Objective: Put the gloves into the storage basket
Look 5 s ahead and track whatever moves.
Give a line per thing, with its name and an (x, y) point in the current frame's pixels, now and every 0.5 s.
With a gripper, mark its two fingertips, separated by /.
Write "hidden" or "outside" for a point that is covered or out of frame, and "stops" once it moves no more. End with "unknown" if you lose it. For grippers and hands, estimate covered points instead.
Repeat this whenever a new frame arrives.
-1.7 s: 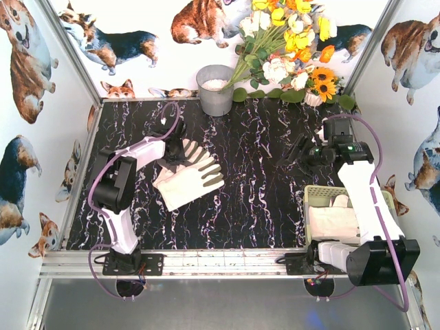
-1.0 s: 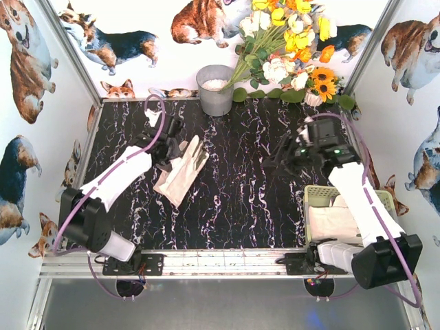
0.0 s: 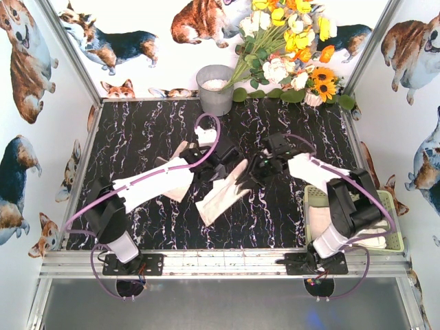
cream and grey work glove: (222, 192) (224, 195) (225, 199) (225, 200) (224, 201) (226, 201) (232, 202) (239, 203) (241, 201) stops
left gripper: (221, 179)/(224, 177) (225, 184)/(232, 182) (228, 189)/(239, 188) (207, 187)/(222, 183) (200, 189)/(215, 184) (204, 192)/(215, 188) (208, 190)/(217, 186) (212, 186)/(220, 182) (194, 174)/(206, 168) (160, 168)/(173, 161) (159, 167)/(170, 164)
right gripper: (235, 184)/(241, 189) (240, 180)/(245, 186) (244, 177)/(248, 184) (243, 182)/(254, 184) (235, 189)/(249, 188) (228, 196)/(241, 192) (236, 199)/(246, 194) (249, 201)/(256, 198) (251, 196)/(260, 196) (252, 187)/(266, 188) (256, 183)/(270, 187)

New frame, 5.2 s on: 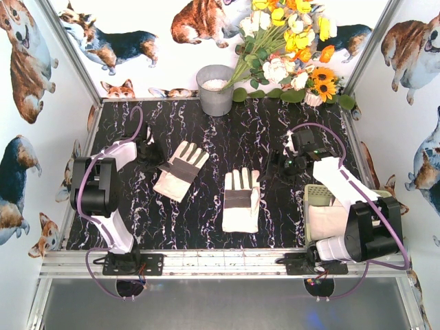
cream and grey work glove: (241, 200) (241, 200) (241, 200) (243, 201) (243, 201) (243, 201) (243, 201) (243, 202) (233, 203) (222, 198) (219, 198)
cream and grey work glove: (180, 171) (187, 182) (194, 193) (202, 204) (203, 204) (204, 204) (204, 204) (203, 205) (195, 201) (192, 192) (208, 190)
left gripper: (160, 167)/(169, 166) (166, 179)/(172, 177) (171, 190)/(175, 189) (177, 201)/(179, 199) (178, 200)/(186, 195) (177, 199)/(186, 194) (176, 200)/(181, 197) (175, 200)/(176, 198) (173, 187)/(175, 185) (185, 175)/(187, 173) (219, 173)/(221, 171)
right gripper: (257, 181)/(271, 186) (256, 182)/(270, 188) (256, 183)/(269, 189) (255, 185)/(268, 191) (255, 187)/(267, 194) (256, 188)/(266, 194) (258, 189)/(264, 193) (259, 190)/(262, 192) (249, 194)/(252, 196) (235, 194)/(238, 196) (230, 196)/(234, 198)

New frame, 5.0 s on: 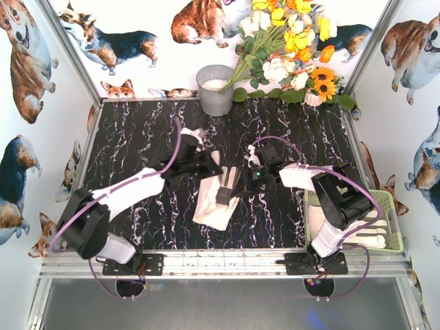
cream and grey work glove: (219, 198) (223, 199) (223, 199) (224, 199) (225, 199) (225, 199) (225, 204) (224, 209) stops
cream and grey work glove: (209, 190) (219, 196) (221, 196) (221, 196) (222, 196) (223, 196) (222, 201) (222, 207) stops
left gripper: (221, 173)/(223, 171) (237, 181)/(239, 179) (220, 174)/(228, 169) (215, 177)/(223, 172) (210, 180)/(219, 176) (206, 183)/(215, 179) (206, 186)/(213, 183) (207, 189)/(211, 186) (208, 193)/(212, 191) (209, 195)/(216, 193) (210, 193)/(217, 190)
right gripper: (230, 196)/(234, 198) (234, 199)/(239, 200) (250, 188)/(258, 194) (248, 186)/(255, 191) (246, 184)/(253, 188) (244, 182)/(250, 185) (244, 189)/(249, 192) (244, 197)/(249, 199) (243, 202)/(248, 204) (244, 203)/(249, 205) (246, 205)/(252, 208)

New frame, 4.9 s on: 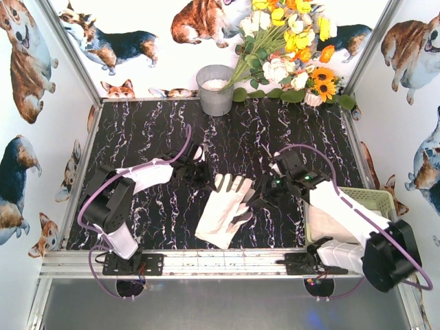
cream and grey work glove: (224, 212) (224, 213) (225, 213) (225, 214) (225, 214) (224, 215) (224, 215) (224, 206) (224, 190) (221, 175) (216, 162)
cream and grey work glove: (223, 210) (223, 211) (223, 212) (223, 212) (223, 213) (223, 213) (223, 213) (223, 204) (223, 188) (220, 174) (215, 161)
left gripper: (210, 192)/(217, 190) (210, 193)/(217, 191) (211, 194)/(218, 192) (212, 195)/(219, 193) (211, 199)/(217, 197) (209, 203)/(214, 201) (208, 207)/(212, 205) (208, 199)/(211, 196) (208, 185)/(211, 181) (210, 173)/(214, 170) (211, 163)/(213, 160)
right gripper: (245, 204)/(252, 208) (246, 207)/(253, 210) (247, 210)/(254, 213) (246, 212)/(254, 216) (242, 214)/(250, 217) (238, 217)/(245, 219) (234, 219)/(241, 220) (233, 208)/(239, 209) (233, 189)/(237, 191) (229, 173)/(232, 175) (227, 165)/(229, 167)

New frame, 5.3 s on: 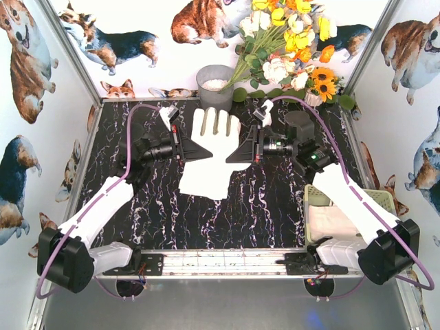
cream and grey work glove: (212, 155) (213, 147) (215, 142) (222, 145) (234, 149) (283, 175) (321, 189) (348, 199) (337, 193) (302, 185) (246, 183)
cream and grey work glove: (212, 153) (212, 146) (214, 141) (221, 144) (233, 148) (283, 173) (321, 186) (348, 196) (338, 189) (303, 179) (248, 171)
left gripper: (211, 157)/(213, 155) (212, 150)/(214, 148) (215, 146)/(217, 144) (212, 147)/(218, 142) (207, 150)/(218, 141) (193, 158)/(207, 147) (189, 162)/(205, 151) (185, 164)/(202, 153) (183, 166)/(201, 155) (181, 169)/(200, 158) (179, 174)/(197, 163)
right gripper: (225, 160)/(228, 162) (224, 155)/(226, 157) (222, 150)/(224, 153) (227, 148)/(229, 150) (237, 146)/(240, 148) (289, 161)/(292, 164) (327, 175)/(330, 178) (353, 184)/(356, 187) (343, 176)/(346, 178) (307, 169)/(311, 172) (248, 165)/(255, 169)

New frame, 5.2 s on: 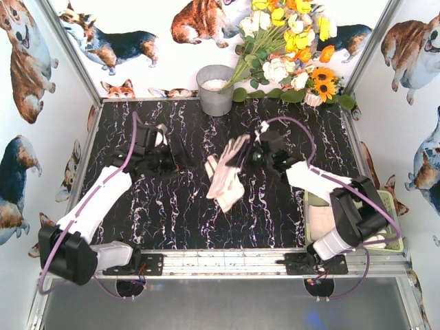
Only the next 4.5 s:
cream and grey work glove: (227, 168) (231, 177) (233, 182) (233, 182) (233, 182) (234, 182) (231, 179) (227, 182) (226, 185) (225, 186)
left gripper: (179, 176)/(196, 165) (193, 181)/(206, 175) (207, 184)/(217, 181) (211, 183)/(221, 180) (216, 183)/(222, 180) (219, 183)/(223, 181) (217, 179)/(220, 177) (213, 184)/(215, 182) (210, 190)/(213, 188) (209, 192)/(212, 190)
right gripper: (225, 164)/(234, 168) (246, 178)/(256, 183) (252, 191)/(264, 197) (253, 194)/(263, 198) (256, 195)/(262, 199) (258, 195)/(260, 197) (258, 180)/(261, 182) (254, 176)/(256, 178) (251, 179)/(253, 181) (250, 181)/(252, 183)

